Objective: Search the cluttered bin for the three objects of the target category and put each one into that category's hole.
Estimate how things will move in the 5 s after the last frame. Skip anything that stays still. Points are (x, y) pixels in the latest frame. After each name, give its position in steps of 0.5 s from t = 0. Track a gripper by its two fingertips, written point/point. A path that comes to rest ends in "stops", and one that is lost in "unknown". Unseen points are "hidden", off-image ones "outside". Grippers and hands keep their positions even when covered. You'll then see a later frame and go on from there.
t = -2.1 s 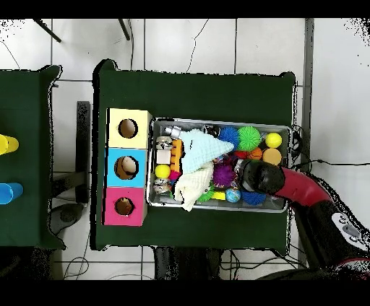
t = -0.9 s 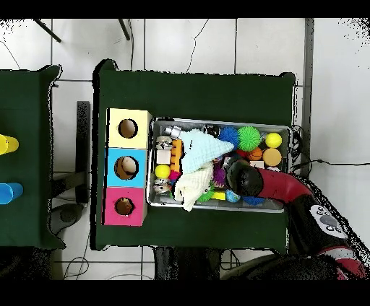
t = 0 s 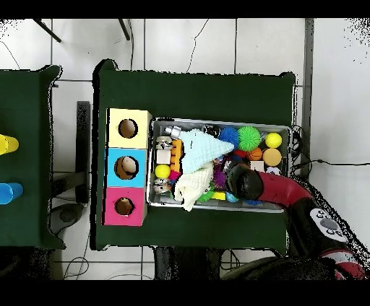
gripper: (228, 163)/(238, 166) (232, 171)/(242, 175) (233, 173)/(243, 177) (232, 174)/(242, 178) (236, 172)/(246, 176) (244, 170)/(254, 173) (244, 173)/(255, 176) (236, 177)/(246, 180) (235, 175)/(245, 178) (239, 176)/(249, 179) (239, 172)/(249, 175)

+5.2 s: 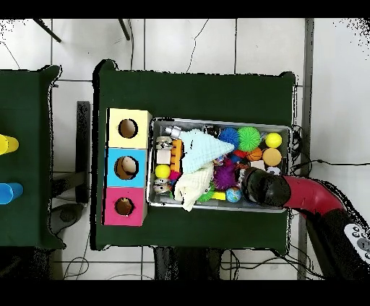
orange striped tiger plush toy: (243, 170) (240, 168) (238, 168) (235, 167) (235, 166) (235, 166) (235, 166) (234, 166) (233, 162) (229, 162) (219, 165)
gripper: (239, 172)/(249, 174) (234, 172)/(244, 172) (233, 172)/(243, 171) (230, 170)/(240, 168) (232, 169)/(240, 168) (237, 170)/(237, 170) (237, 170)/(237, 170) (237, 171)/(237, 171) (236, 166)/(236, 166) (237, 164)/(237, 164) (226, 168)/(226, 168)

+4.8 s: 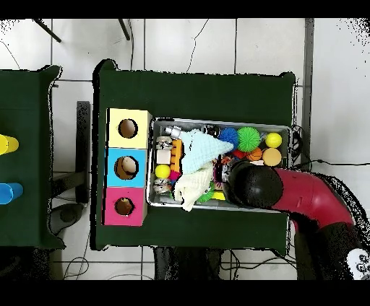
orange striped tiger plush toy: (227, 163) (206, 166) hidden hidden hidden hidden (131, 184) (134, 183) (134, 188) (134, 193) (133, 196)
gripper: (231, 168)/(231, 168) (209, 171)/(209, 171) (176, 180)/(176, 180) (150, 187)/(150, 187) (140, 187)/(140, 187) (133, 189)/(133, 189) (134, 189)/(134, 189) (139, 190)/(139, 190) (140, 197)/(140, 197) (137, 202)/(137, 202) (137, 202)/(137, 202)

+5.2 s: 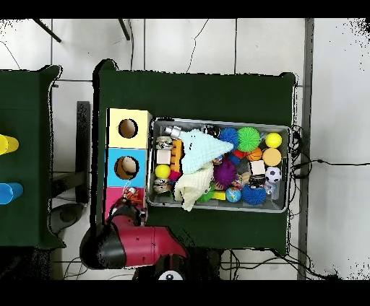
orange striped tiger plush toy: (133, 196) (132, 197) (131, 198) (131, 198) (130, 200) (124, 206) hidden hidden hidden hidden hidden
gripper: (136, 202)/(136, 202) (135, 202)/(135, 202) (126, 202)/(137, 203) (126, 202)/(138, 203) (131, 206)/(143, 208) (138, 224)/(150, 226) (134, 223)/(146, 225) (133, 223)/(145, 225) (139, 222)/(151, 225) (148, 225)/(151, 226) (151, 226)/(151, 226)

